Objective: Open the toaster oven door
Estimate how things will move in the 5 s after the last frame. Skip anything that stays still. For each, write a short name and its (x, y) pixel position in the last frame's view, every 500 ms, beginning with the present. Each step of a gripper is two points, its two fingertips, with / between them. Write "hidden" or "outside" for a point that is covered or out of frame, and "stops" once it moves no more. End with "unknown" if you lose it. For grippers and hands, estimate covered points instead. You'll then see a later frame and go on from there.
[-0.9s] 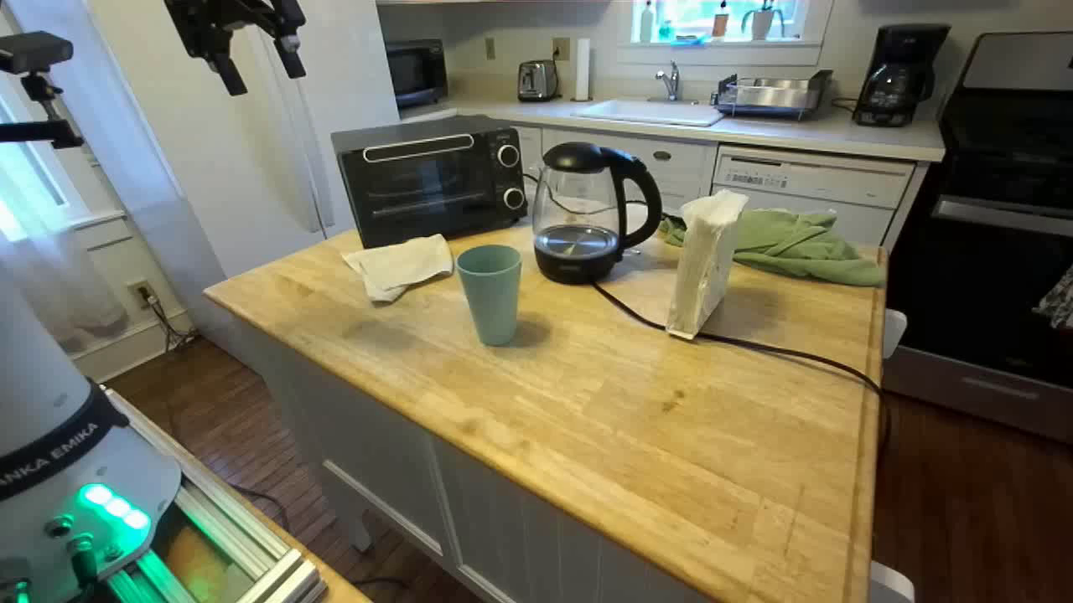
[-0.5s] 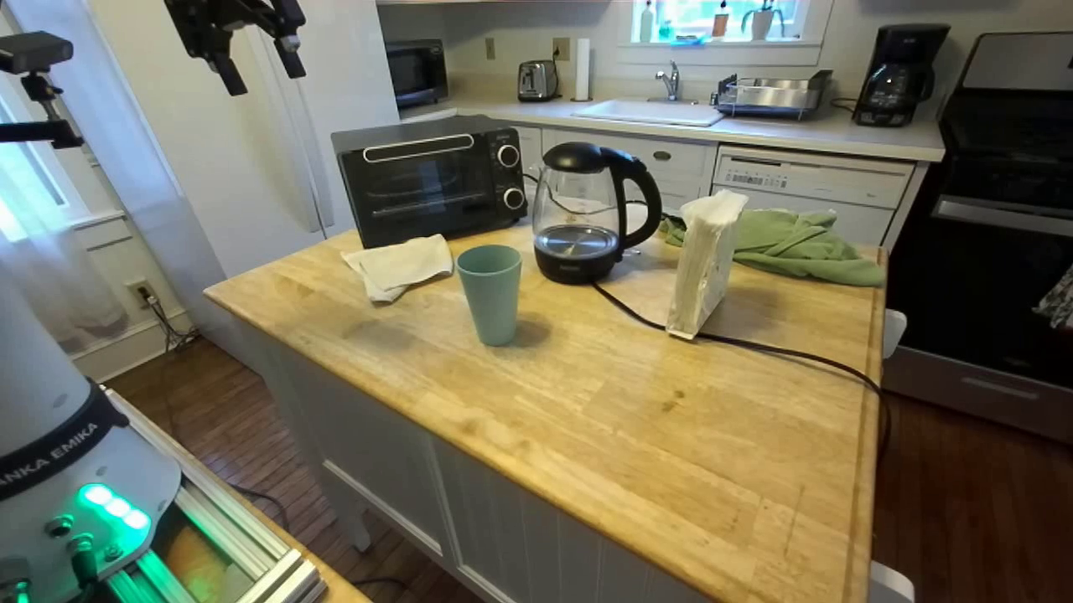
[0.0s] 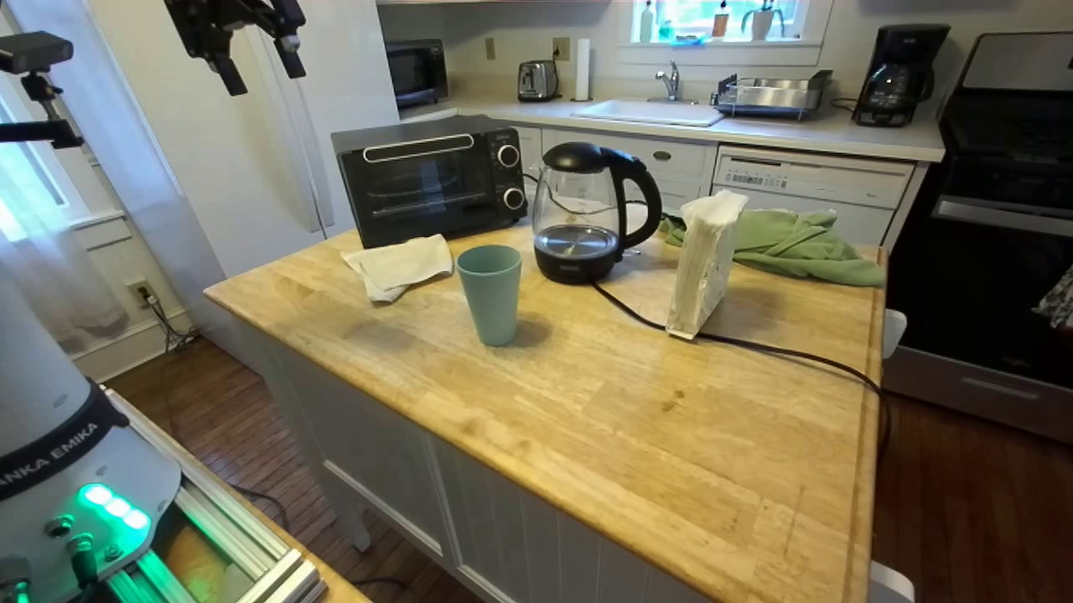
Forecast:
gripper: (296, 77)/(242, 93) (303, 75)/(250, 91) (343, 103)/(302, 105) (366, 129)/(340, 118) (393, 132)/(370, 116) (395, 131)/(372, 116) (415, 150)/(396, 132) (424, 162)/(408, 142) (426, 169)/(411, 148) (434, 173)/(419, 151) (441, 183)/(430, 160)

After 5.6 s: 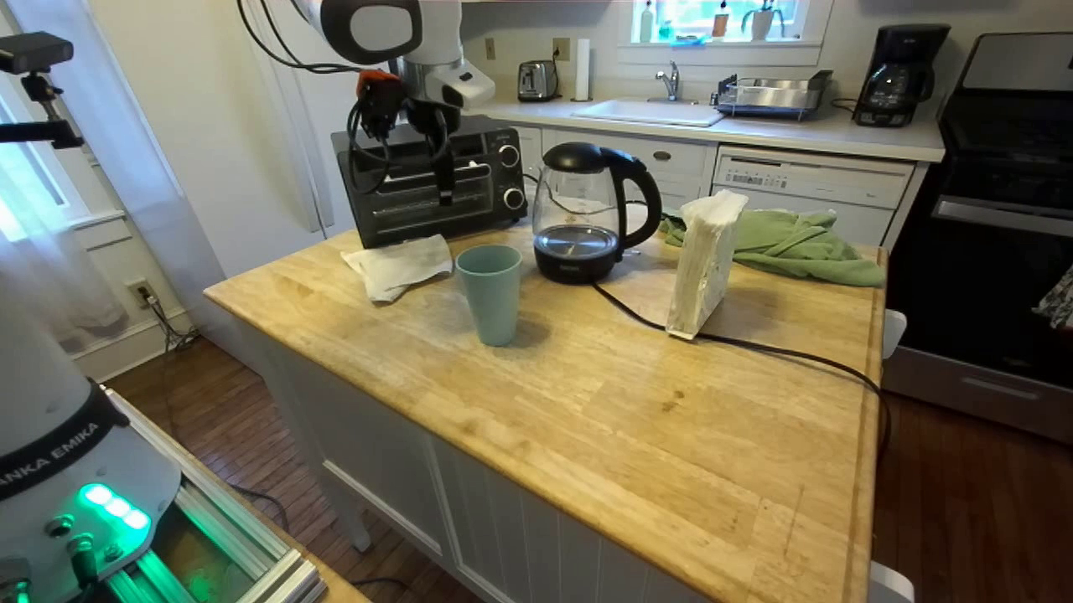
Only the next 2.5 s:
toaster oven door: (427, 198) (437, 217) (446, 250) stops
gripper: (445, 205)/(437, 176) (446, 233)/(436, 195) (452, 243)/(441, 203) (440, 203)/(416, 174) (456, 168)/(418, 158) (459, 132)/(407, 121)

